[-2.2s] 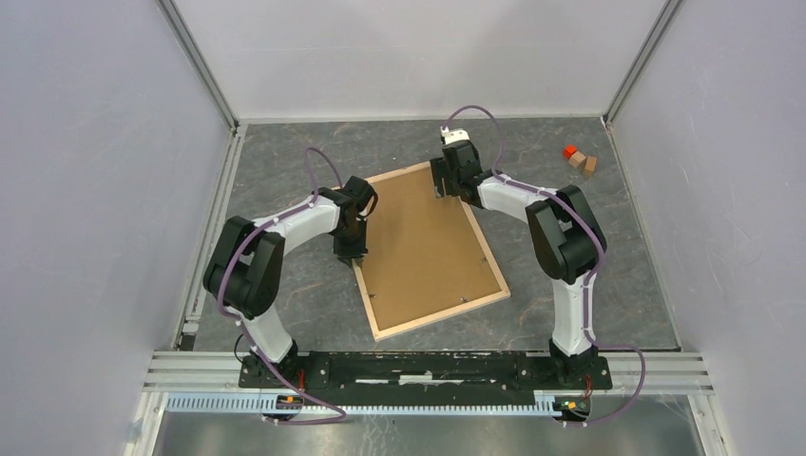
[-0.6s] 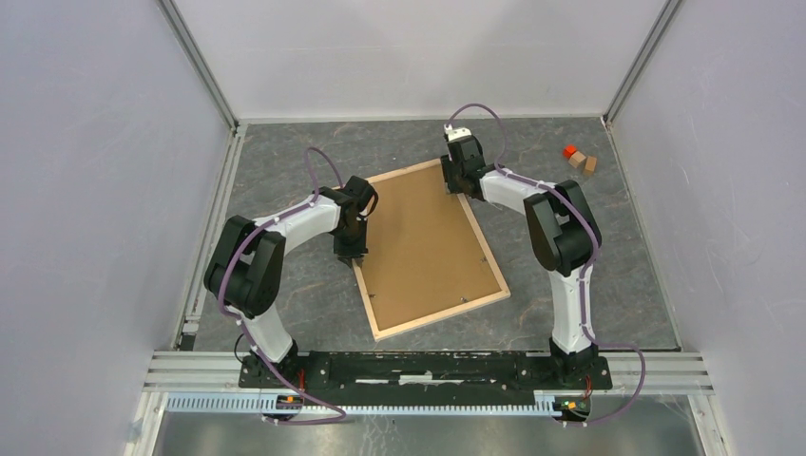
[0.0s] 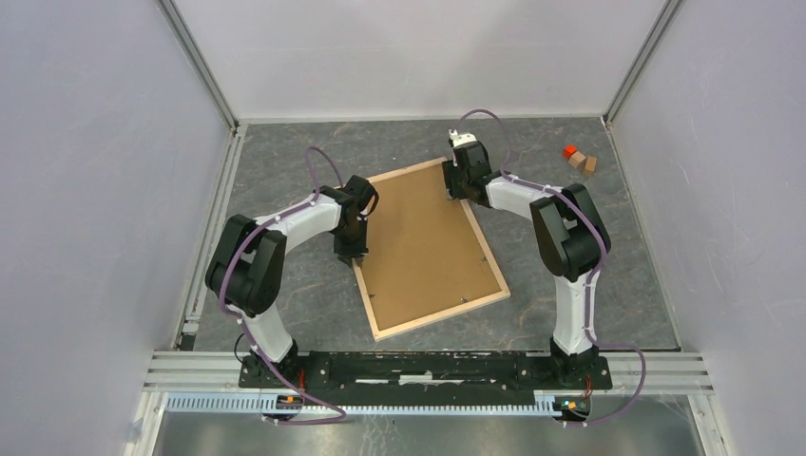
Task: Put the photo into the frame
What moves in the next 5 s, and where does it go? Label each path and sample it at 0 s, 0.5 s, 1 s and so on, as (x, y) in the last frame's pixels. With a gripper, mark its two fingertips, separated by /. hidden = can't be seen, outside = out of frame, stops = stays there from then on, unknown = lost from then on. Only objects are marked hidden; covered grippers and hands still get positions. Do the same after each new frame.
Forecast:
robot's left gripper: (354, 265)/(358, 265) (354, 265)/(358, 265) (354, 266)/(358, 266) (354, 265)/(358, 265) (354, 265)/(358, 265) (354, 265)/(358, 265) (353, 265)/(358, 265) (355, 251)/(360, 251) (357, 219)/(374, 218) (350, 252)/(381, 254) (397, 309)/(422, 331)
robot's right gripper: (452, 190)/(469, 186) (445, 182)/(470, 179) (450, 179)/(466, 177) (453, 180)/(465, 179) (454, 180)/(466, 179) (454, 181)/(476, 180) (465, 204)/(482, 204) (479, 238)/(485, 239) (468, 267)/(486, 266) (470, 264)/(489, 264) (486, 268)/(486, 268)

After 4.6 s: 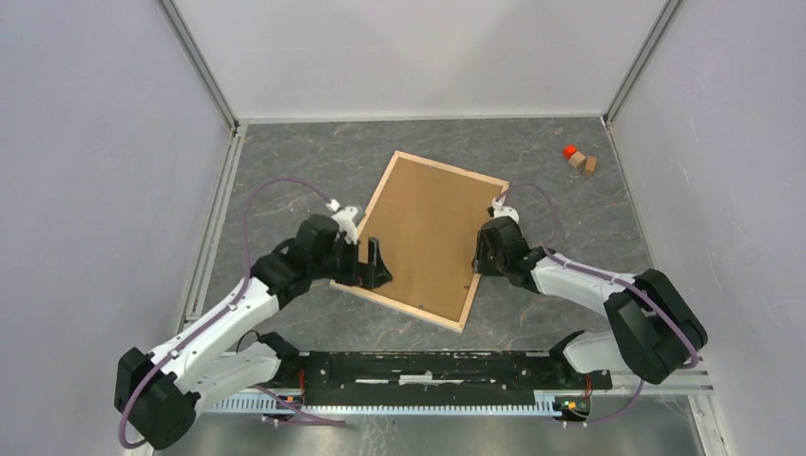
wooden picture frame with photo: (424, 238) (429, 246) (433, 252) (431, 249) (430, 245) (416, 214) (384, 178) (334, 159) (299, 159) (288, 165) (290, 183)
robot's left gripper: (363, 271)/(391, 277) (407, 313)/(432, 340) (450, 321)/(467, 356) (454, 313)/(462, 342) (463, 311)/(467, 322) (452, 284)/(457, 293) (366, 203)/(377, 208) (284, 194)/(292, 191) (251, 200)/(256, 192) (251, 230)/(254, 218) (256, 254)/(258, 240)
robot's right gripper: (474, 263)/(484, 264) (490, 274)/(490, 274) (494, 277)/(494, 277) (492, 277)/(492, 277) (490, 268)/(490, 268) (476, 218)/(501, 223) (507, 172)/(547, 176) (486, 206)/(521, 206) (476, 212)/(510, 210) stops

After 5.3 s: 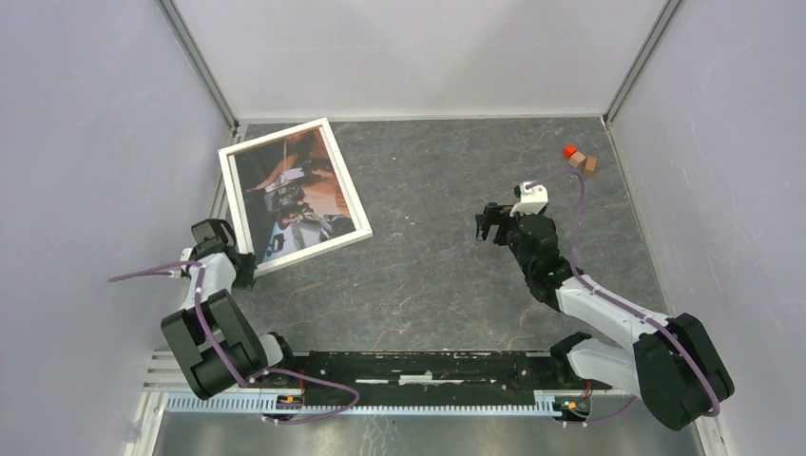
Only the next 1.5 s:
robot's left gripper: (252, 282)/(253, 270) (254, 253)/(274, 222) (301, 199)/(327, 197) (294, 193)/(318, 212)
robot's right gripper: (479, 214)/(511, 212) (486, 207)/(522, 203) (498, 210)/(536, 197) (523, 195)/(565, 178)

